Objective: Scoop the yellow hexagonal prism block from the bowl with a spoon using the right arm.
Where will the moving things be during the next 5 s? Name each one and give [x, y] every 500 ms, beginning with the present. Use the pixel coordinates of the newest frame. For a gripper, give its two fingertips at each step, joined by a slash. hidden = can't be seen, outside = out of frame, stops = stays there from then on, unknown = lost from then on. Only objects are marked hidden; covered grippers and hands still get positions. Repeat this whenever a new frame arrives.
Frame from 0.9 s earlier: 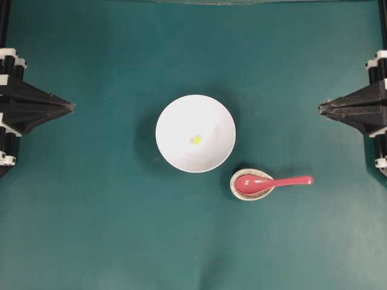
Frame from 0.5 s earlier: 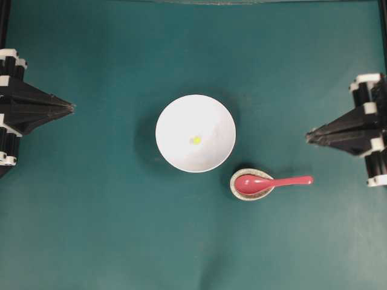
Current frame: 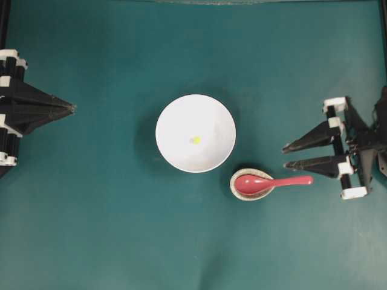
red spoon: [270, 183] [270, 183] [270, 183] [270, 183] [270, 183] [268, 183] [262, 169] [248, 146] [232, 135] [224, 136] [217, 137]
left gripper: [76, 107]/[76, 111] [76, 106]/[76, 110] [78, 102]/[78, 105] [82, 100]/[82, 104] [83, 95]/[83, 99] stops
right gripper: [283, 149]/[284, 166] [280, 156]/[280, 169] [280, 167]/[281, 181] [283, 171]/[284, 188] [281, 173]/[282, 190] [279, 175]/[280, 189] [276, 162]/[276, 173] [266, 138]/[264, 149] [249, 125]/[247, 135] [236, 127]/[234, 136] [229, 129]/[227, 138]

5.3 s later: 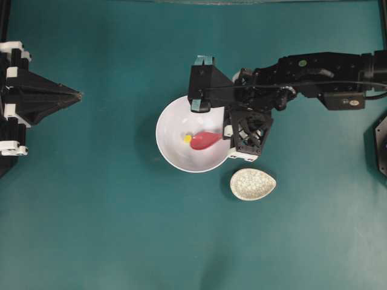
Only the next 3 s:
red spoon: [213, 138] [198, 132] [188, 126] [197, 117] [205, 107] [228, 95] [231, 95]
yellow hexagonal block: [187, 139] [174, 129] [165, 123] [172, 114] [179, 106] [201, 94] [205, 93]
right gripper: [224, 130]/[223, 139] [209, 123]/[207, 132] [200, 118]/[198, 127] [210, 109]/[209, 119] [221, 100]/[220, 112] [249, 89]/[248, 101] [254, 88]/[252, 101]

